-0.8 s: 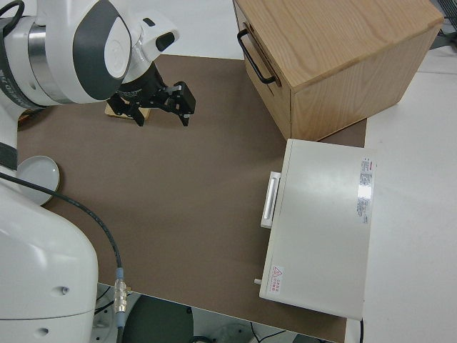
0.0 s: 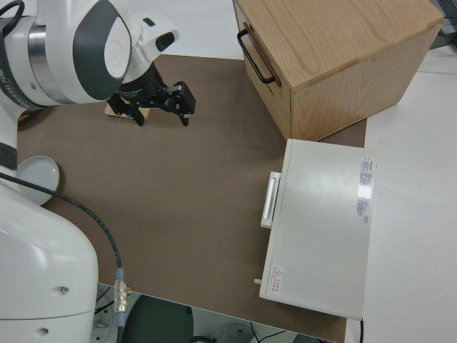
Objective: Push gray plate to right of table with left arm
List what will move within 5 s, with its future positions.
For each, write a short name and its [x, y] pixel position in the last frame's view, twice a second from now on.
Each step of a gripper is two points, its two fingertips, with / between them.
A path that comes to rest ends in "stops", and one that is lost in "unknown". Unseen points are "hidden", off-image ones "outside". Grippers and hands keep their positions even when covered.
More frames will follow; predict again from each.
gray plate: [36, 182] [36, 182] [36, 182] [36, 182] [36, 182] [36, 181] [35, 181] [40, 181] [63, 184] [86, 186] [110, 189]
left gripper: outside outside outside outside outside [19, 177]/[15, 183] [17, 176]/[14, 182] [21, 176]/[18, 181] [44, 179]/[42, 184] [67, 181]/[65, 187] [90, 184]/[89, 189]

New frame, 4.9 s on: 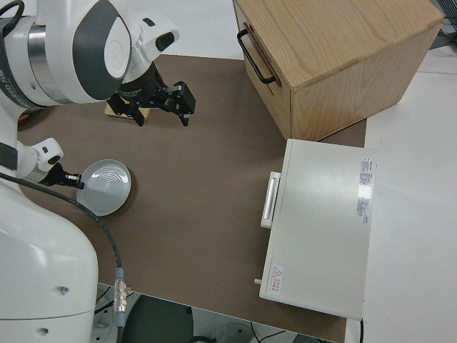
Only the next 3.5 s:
gray plate: [104, 188] [128, 190] [152, 193] [169, 194] stops
left gripper: [84, 184]/[83, 189] [107, 184]/[106, 192] [130, 185]/[129, 195] [144, 182]/[144, 192] [142, 172]/[141, 180] [91, 154]/[89, 161] [39, 136]/[36, 141] outside

